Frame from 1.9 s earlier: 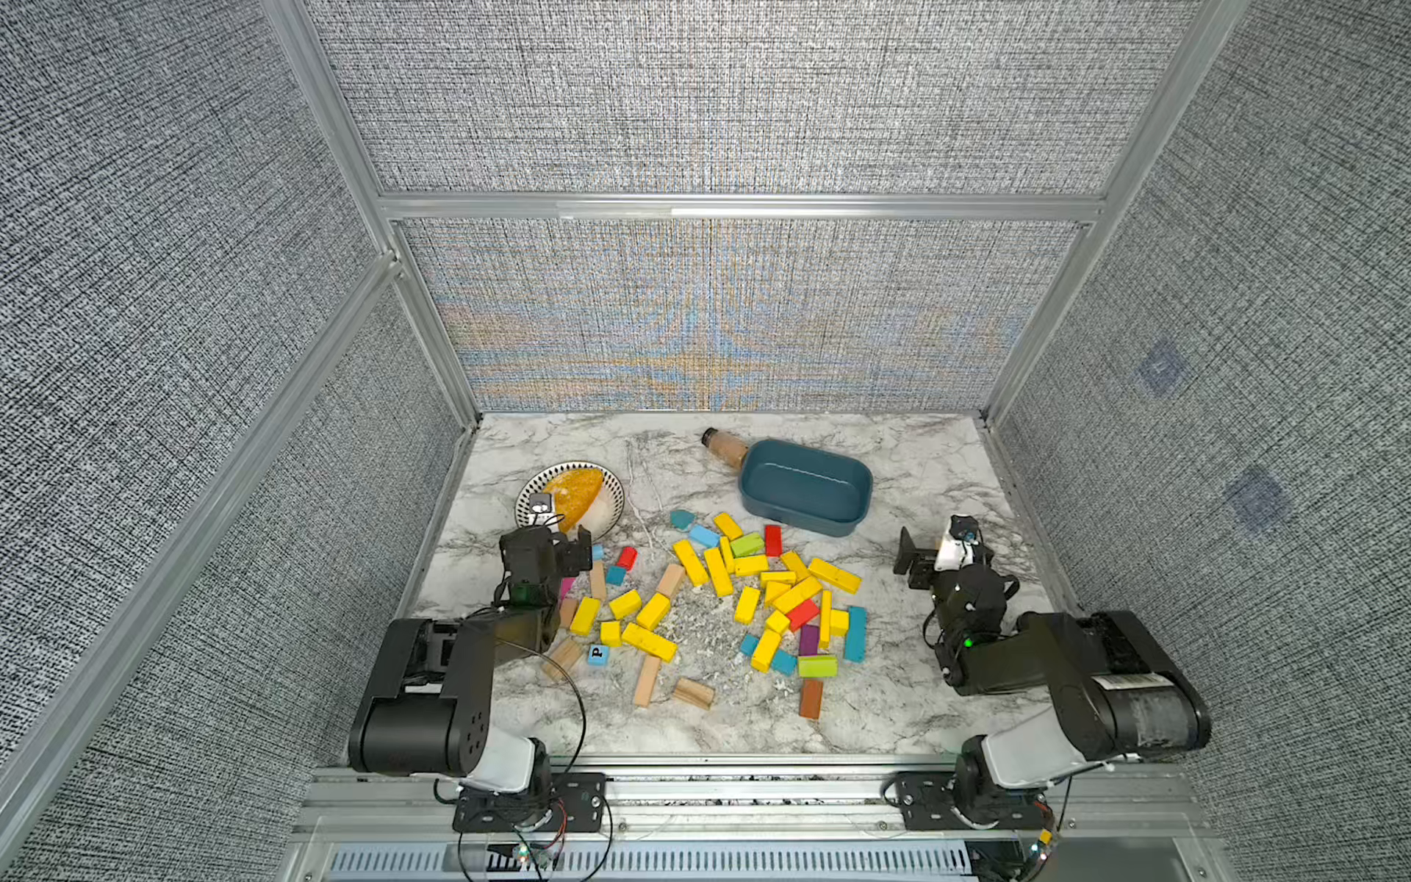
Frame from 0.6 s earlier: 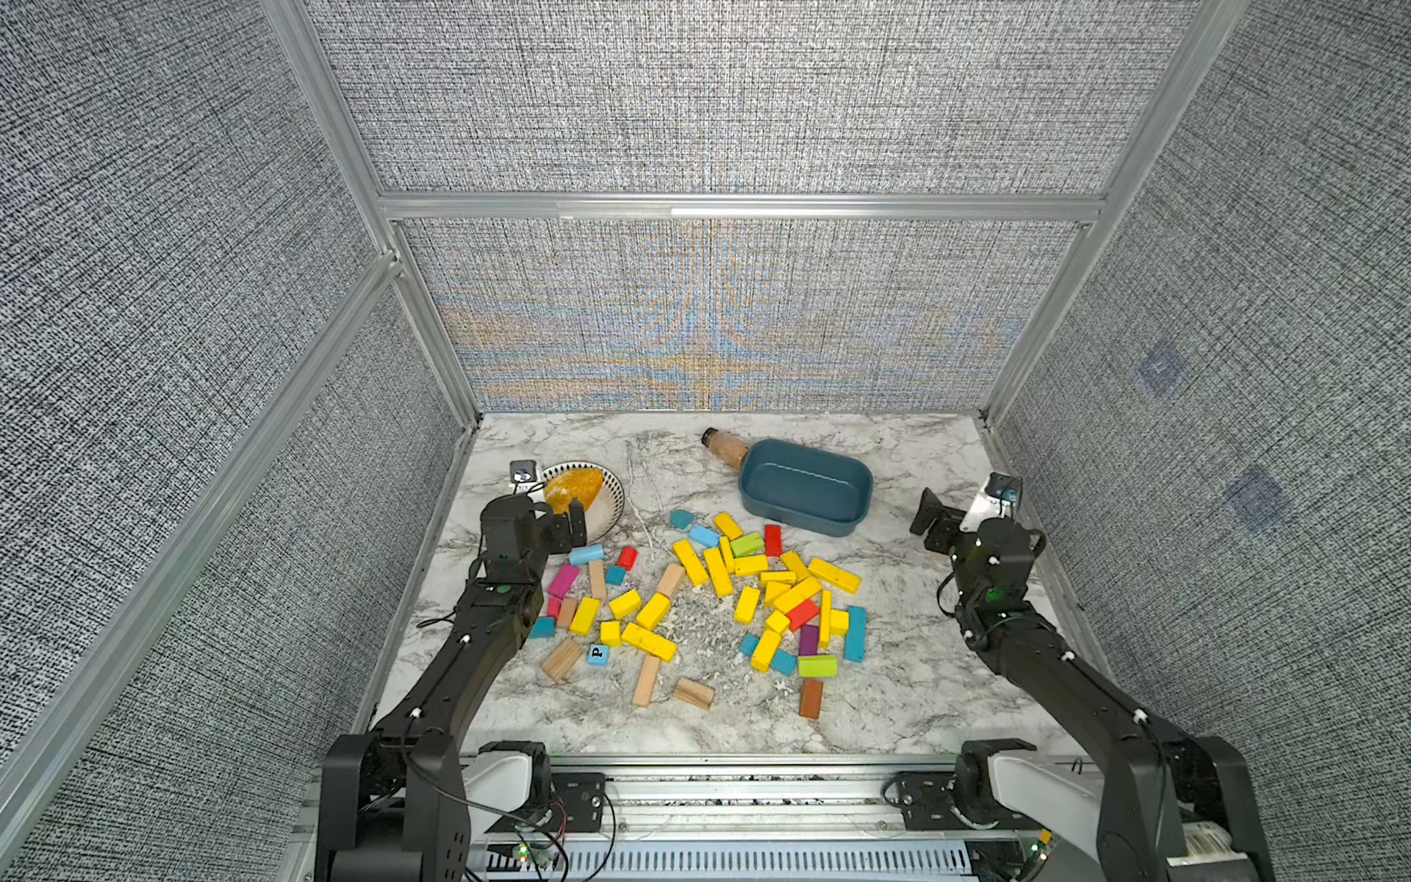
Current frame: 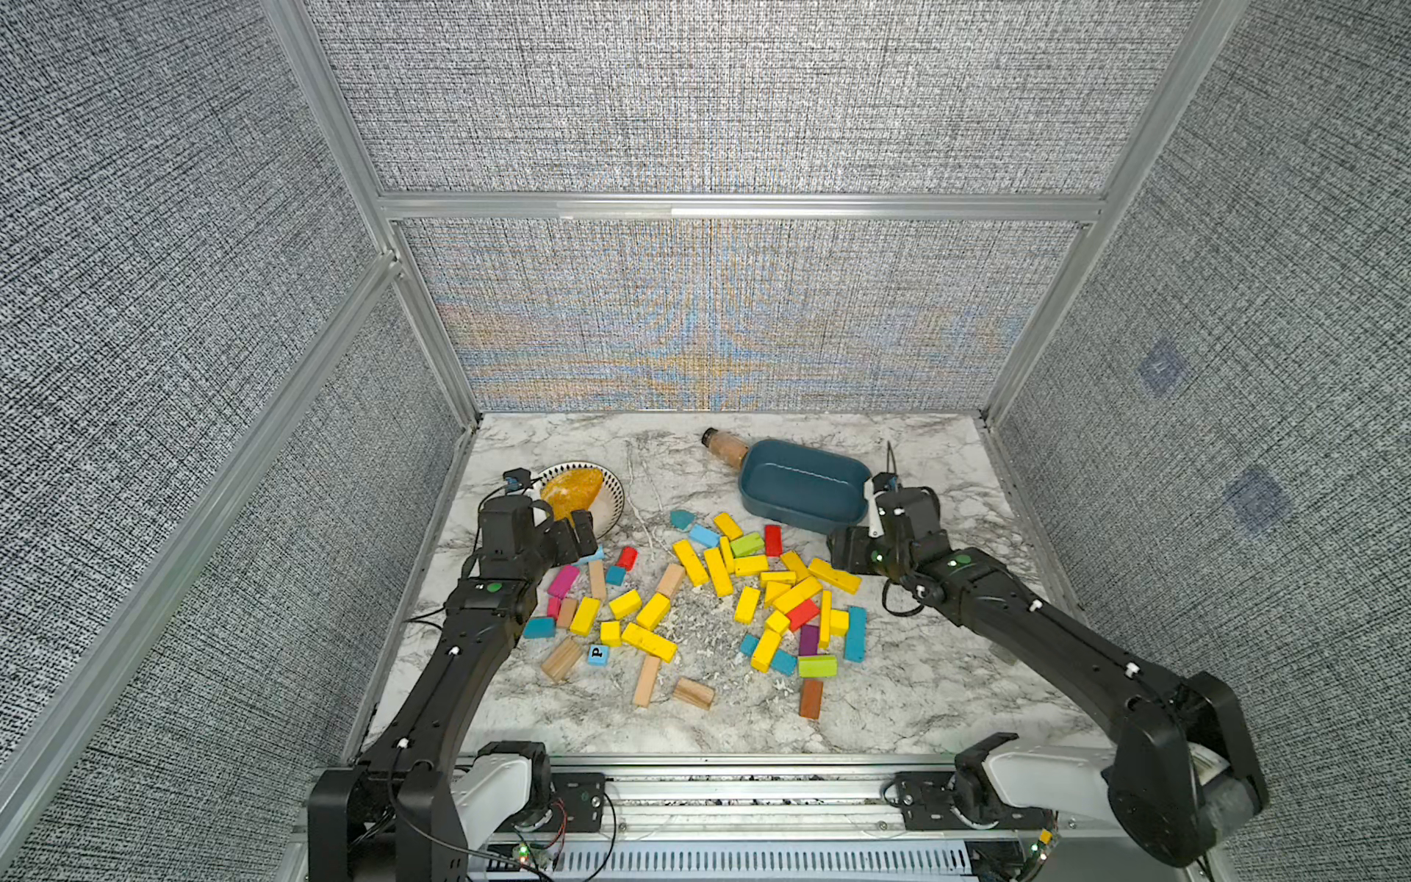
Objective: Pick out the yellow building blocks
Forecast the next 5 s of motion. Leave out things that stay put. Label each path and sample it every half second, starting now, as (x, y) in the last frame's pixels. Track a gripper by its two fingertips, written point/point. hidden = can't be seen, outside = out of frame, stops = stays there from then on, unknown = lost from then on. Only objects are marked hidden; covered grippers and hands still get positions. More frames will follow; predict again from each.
thin yellow plank: (827, 620) (827, 620) (827, 620) (822, 601) (805, 519) (784, 478) (769, 479) stops
left gripper: (586, 512)/(560, 518) (584, 525)/(558, 534) (578, 526)/(551, 537) (583, 524)/(556, 534) (600, 517)/(575, 524) (617, 514)/(594, 516) (628, 511)/(606, 508) (628, 507)/(606, 503) (635, 496)/(613, 490) (648, 501)/(628, 492) (660, 511)/(644, 498)
right gripper: (833, 562)/(836, 531) (816, 593)/(838, 591) (816, 605)/(836, 606) (811, 587)/(831, 590) (803, 515)/(814, 504) (786, 477)/(793, 461) (769, 473)/(779, 463) (765, 476)/(780, 472) (820, 443)/(838, 439) (849, 494)/(864, 490) (840, 506)/(855, 506)

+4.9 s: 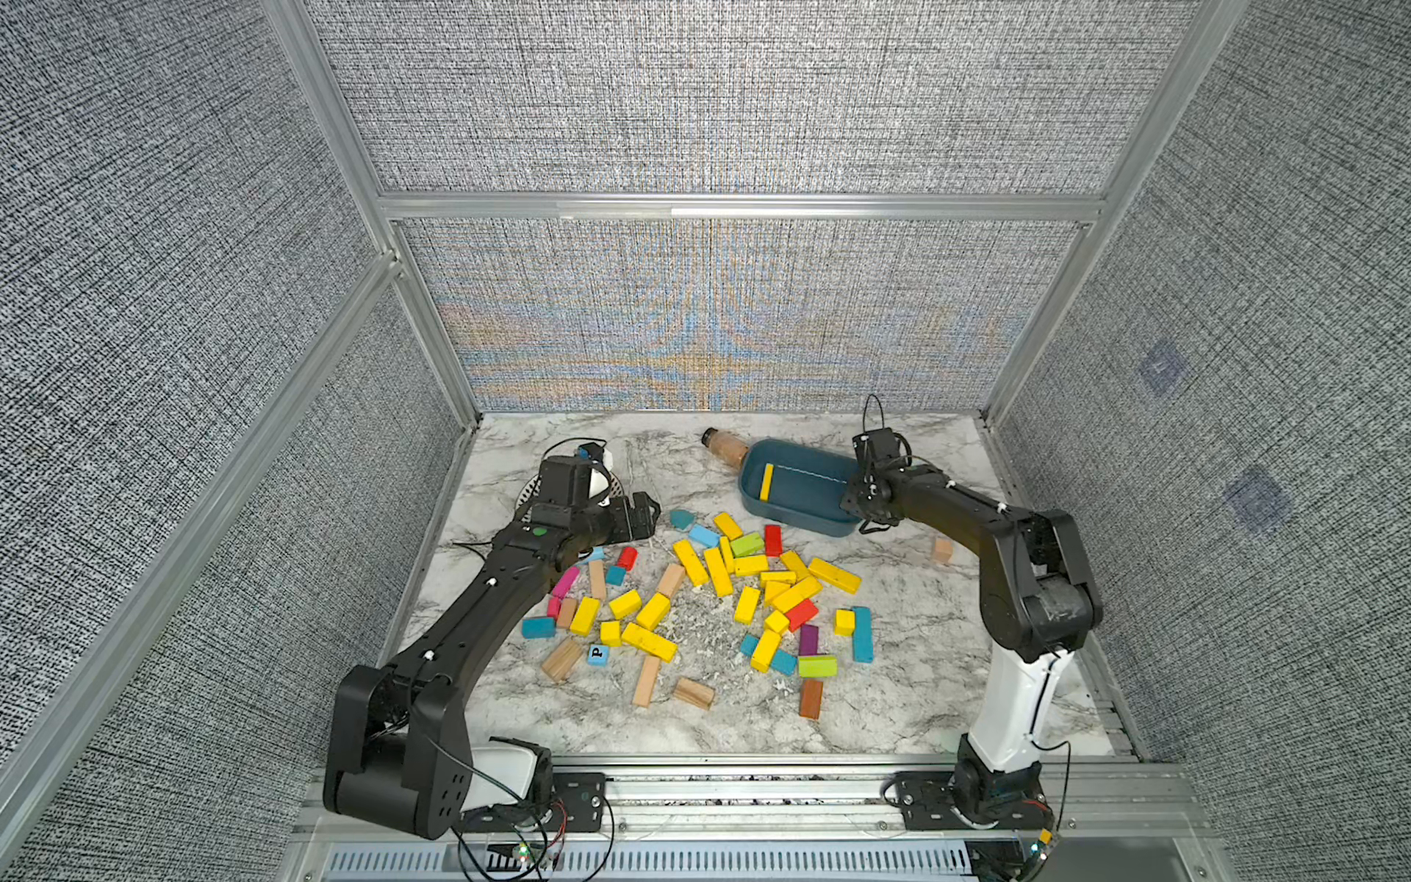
thin yellow plank: (767, 483) (734, 491) (727, 493) stops
yellow rectangular block: (653, 611) (653, 611) hidden hidden hidden hidden hidden hidden (730, 533) (754, 498) (745, 496)
teal plastic bin: (805, 485) (770, 493) stops
left gripper: (657, 505)/(639, 494) (675, 536)/(663, 515) (674, 575)/(657, 559) (671, 616)/(646, 606) (667, 624)/(646, 615) (676, 605)/(660, 592) (695, 589)/(679, 576) (714, 575)/(698, 563) (715, 574)/(700, 558) (688, 591)/(677, 562) (668, 613)/(648, 595)
right gripper: (847, 505)/(862, 505) (813, 511)/(829, 511) (815, 513)/(827, 505) (821, 516)/(831, 498) (824, 518)/(831, 496) (814, 520)/(819, 496) (783, 529)/(785, 507) (747, 540)/(746, 521) (733, 531)/(735, 520) (752, 492)/(765, 496) (741, 487)/(761, 496)

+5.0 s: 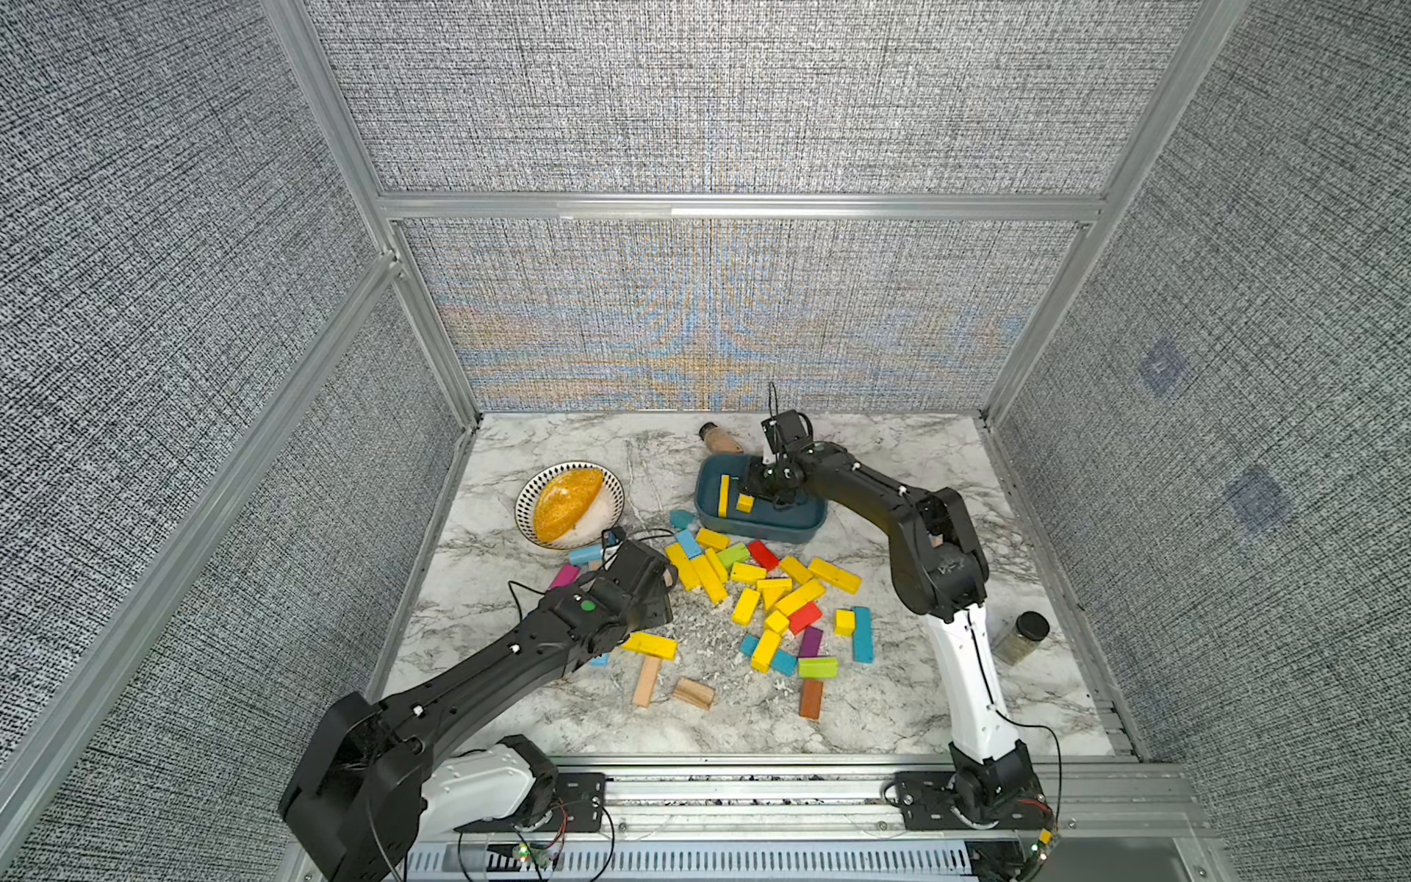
long yellow block: (648, 642) (648, 642) (648, 642) (648, 642) (648, 640) (646, 628) (692, 576) (696, 570) (700, 565) (723, 532) (749, 491)
left gripper: (668, 613)/(648, 595) (655, 650)/(634, 636) (654, 648)/(629, 659) (659, 643)/(632, 665) (660, 638)/(638, 657) (655, 624)/(635, 642) (697, 584)/(686, 573) (699, 582)/(688, 570) (701, 580)/(690, 567) (695, 575)/(679, 553) (680, 578)/(661, 555)
right gripper: (741, 487)/(761, 496) (759, 480)/(772, 467) (778, 505)/(784, 486) (785, 518)/(789, 498) (785, 519)/(789, 500) (783, 531)/(787, 514) (728, 600)/(736, 578) (714, 598)/(721, 576) (701, 596)/(706, 574) (721, 560)/(725, 540) (743, 511)/(755, 501)

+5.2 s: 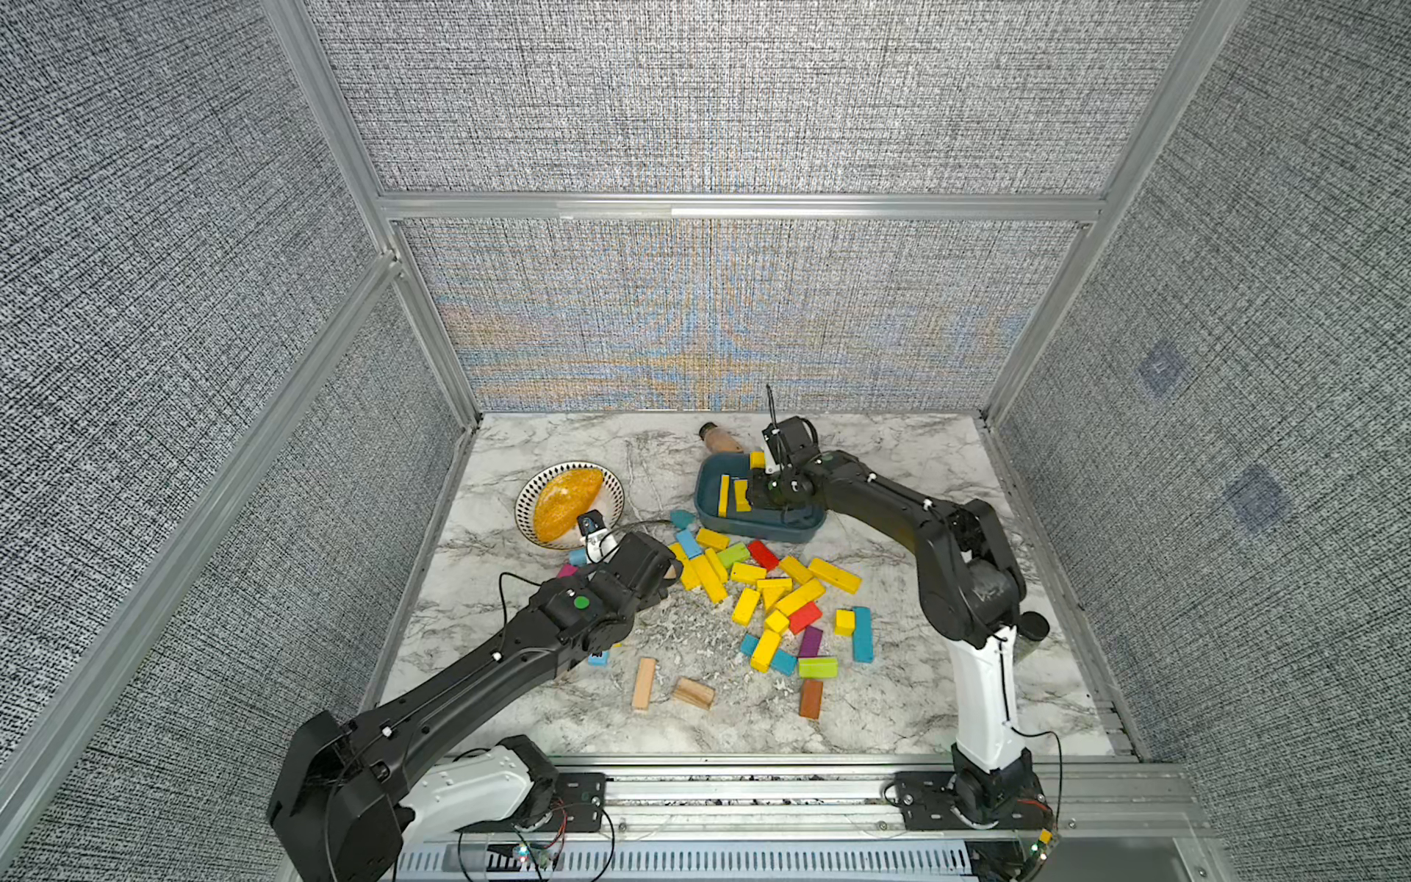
short yellow block: hidden hidden hidden (626, 604) (626, 604) (626, 606) (628, 615) (626, 611) hidden (687, 560) (693, 555)
left gripper: (672, 582)/(653, 562) (688, 569)/(666, 549) (692, 575)/(667, 556) (691, 582)/(665, 567) (682, 597)/(652, 587) (665, 612)/(628, 596) (653, 609)/(615, 598) (644, 606)/(617, 598) (664, 580)/(648, 569) (684, 571)/(675, 553) (688, 571)/(677, 552)
right gripper: (750, 490)/(767, 487) (765, 496)/(783, 494) (767, 505)/(787, 502) (775, 513)/(785, 498) (787, 523)/(793, 501) (784, 524)/(790, 503) (778, 523)/(785, 503) (785, 525)/(791, 503) (745, 569)/(752, 549) (692, 584)/(704, 561) (692, 571)/(699, 553)

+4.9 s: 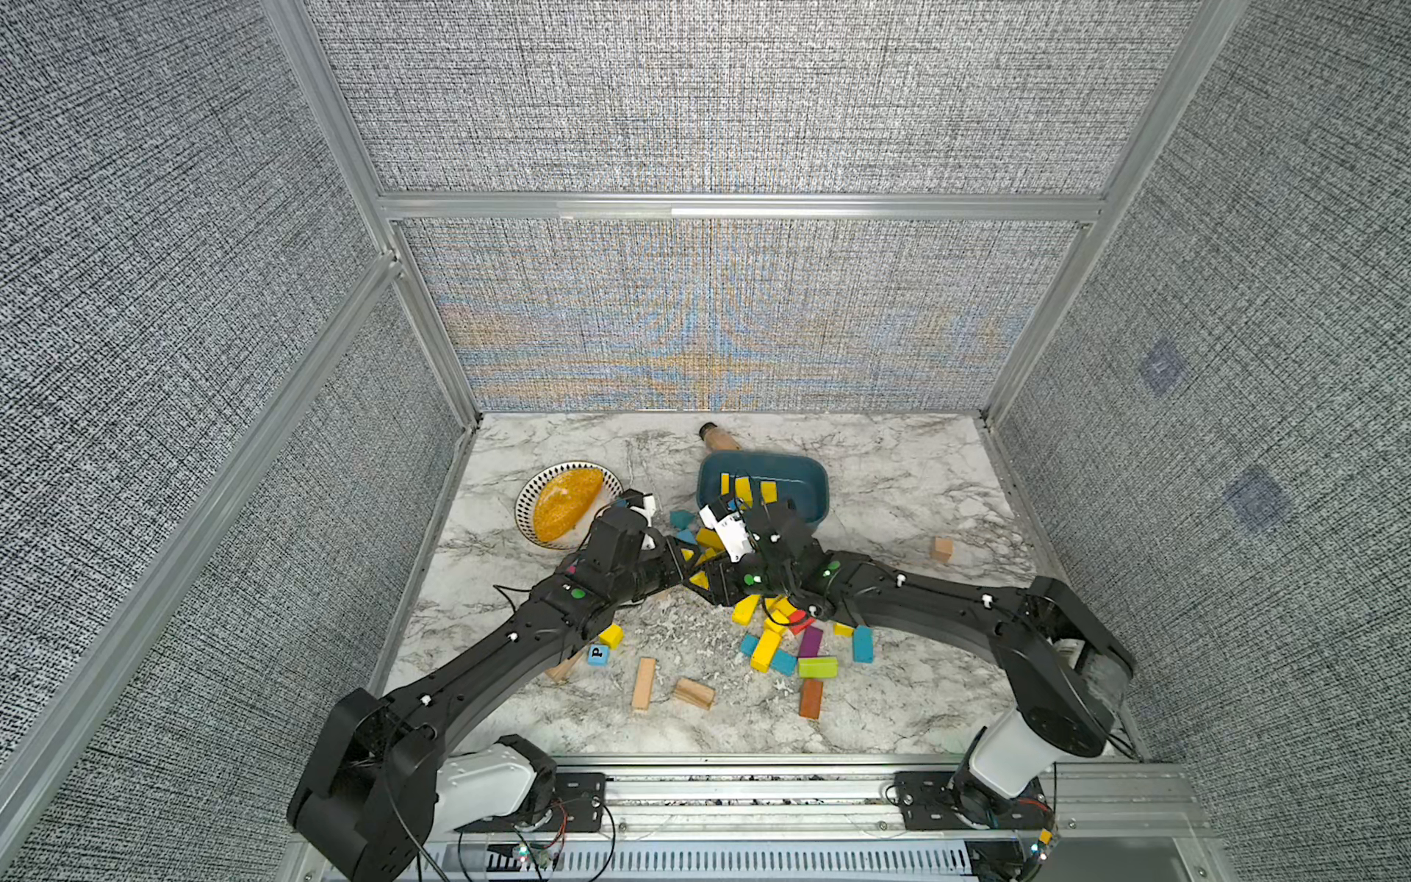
short yellow block: (690, 558) (704, 545) (750, 505) hidden hidden hidden hidden hidden hidden (789, 494) (789, 494)
yellow cube: (611, 633) (611, 633) (611, 633) (611, 633) (611, 633) (611, 633) (612, 635) hidden hidden hidden (708, 560)
left gripper: (688, 571)/(677, 553) (689, 570)/(677, 544) (671, 570)/(657, 545) (657, 576)/(639, 556) (659, 576)/(639, 558) (653, 598)/(627, 586) (640, 621)/(610, 619) (627, 633)/(597, 638) (622, 633)/(596, 638) (643, 608)/(625, 606) (714, 567)/(708, 551)
right gripper: (690, 573)/(697, 556) (701, 562)/(709, 545) (754, 518)/(766, 505) (788, 499)/(804, 497) (780, 503)/(798, 501) (771, 511)/(789, 507) (761, 535)/(778, 532) (756, 550)/(774, 547) (757, 553)/(775, 549) (761, 569)/(775, 557) (743, 600)/(756, 580)

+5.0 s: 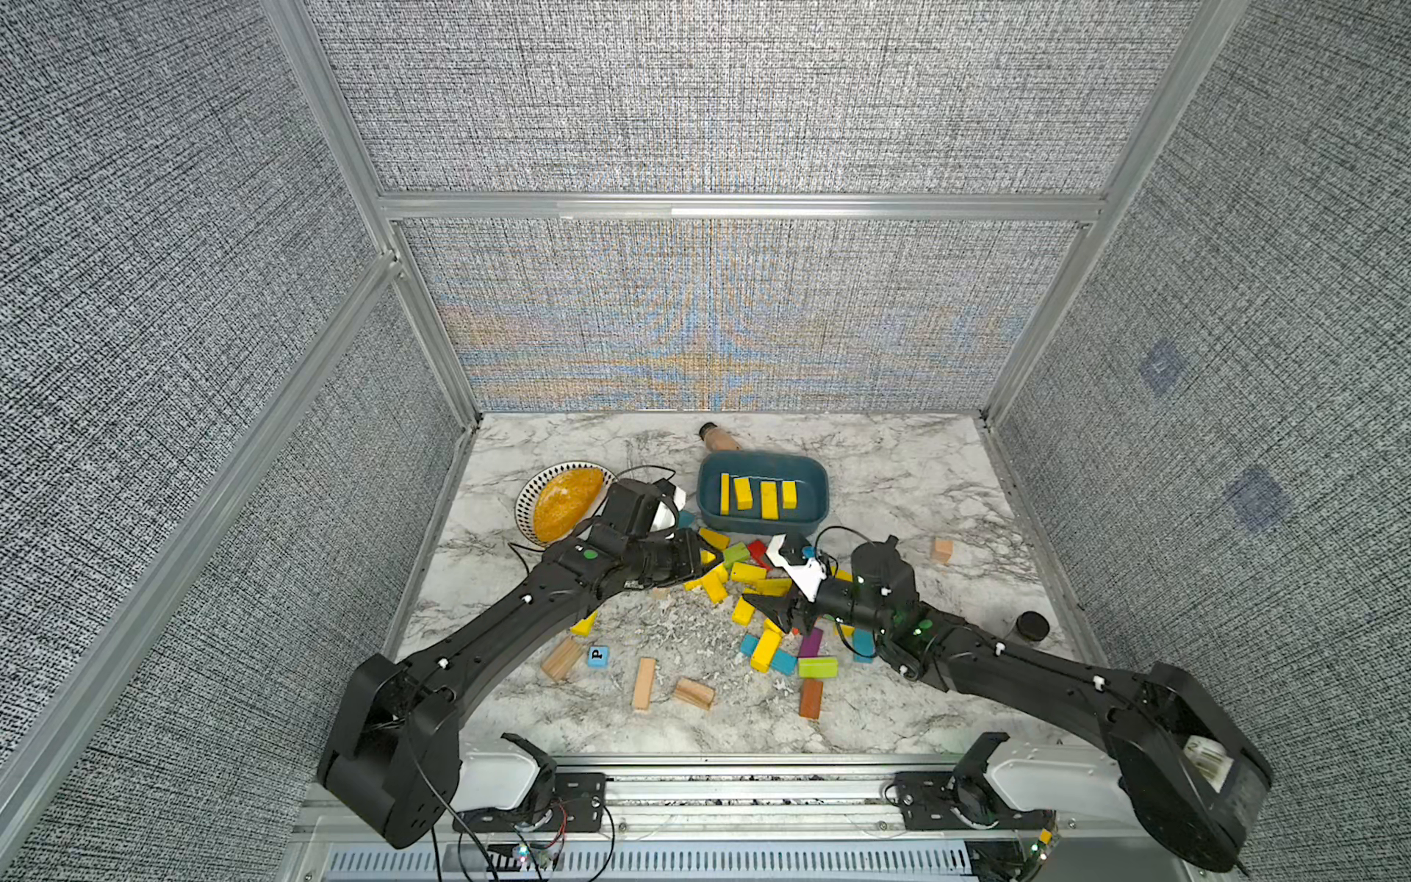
yellow cube: (708, 560) (723, 560) (725, 560) (757, 557) hidden hidden hidden hidden (754, 494) stops
left gripper: (714, 567)/(708, 551) (730, 569)/(725, 551) (730, 569)/(725, 551) (722, 570)/(717, 545) (688, 578)/(680, 549) (653, 587)/(640, 560) (648, 592)/(628, 571) (645, 599)/(618, 587) (635, 611)/(603, 606) (625, 609)/(589, 606) (618, 611)/(583, 609)
right gripper: (743, 600)/(756, 580) (725, 580)/(739, 564) (721, 573)/(732, 558) (751, 570)/(763, 555) (757, 531)/(771, 521) (750, 495)/(764, 491) (746, 496)/(764, 494) (753, 492)/(772, 488) (782, 499)/(794, 487) (788, 515)/(797, 498) (792, 526)/(799, 505)

